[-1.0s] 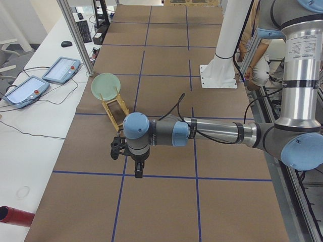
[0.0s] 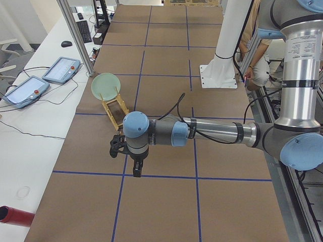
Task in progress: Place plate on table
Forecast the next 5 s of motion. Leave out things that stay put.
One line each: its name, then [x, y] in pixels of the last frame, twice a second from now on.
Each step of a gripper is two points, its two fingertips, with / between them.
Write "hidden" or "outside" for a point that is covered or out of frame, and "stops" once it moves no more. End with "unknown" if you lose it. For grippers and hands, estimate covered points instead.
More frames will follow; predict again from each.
pale green plate: [106, 87] [106, 87] [106, 87] [106, 87] [106, 87] [106, 87] [106, 87] [106, 81] [107, 68] [122, 67] [141, 77]
black robot gripper: [137, 177]/[137, 174] [134, 171]/[135, 168] [122, 151]/[122, 149] [114, 122]/[115, 120] [107, 93]/[108, 91] [106, 88]/[107, 86] [106, 87]/[106, 84] [107, 79]/[108, 78] [111, 64]/[111, 62] [125, 59]/[125, 58] [139, 69]/[139, 68]

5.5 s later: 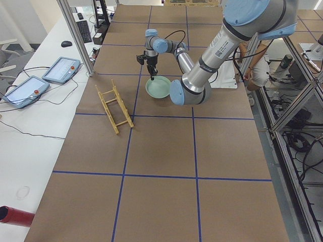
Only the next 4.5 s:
pale green plate: [158, 87] [164, 93] stops
black robot gripper: [153, 80]/[152, 79] [159, 86]/[157, 85] [139, 84]/[138, 83] [133, 106]/[134, 104] [144, 150]/[144, 147] [154, 190]/[154, 187] [154, 192]/[154, 189] [152, 190]/[152, 187] [149, 187]/[149, 185] [146, 186]/[147, 183]

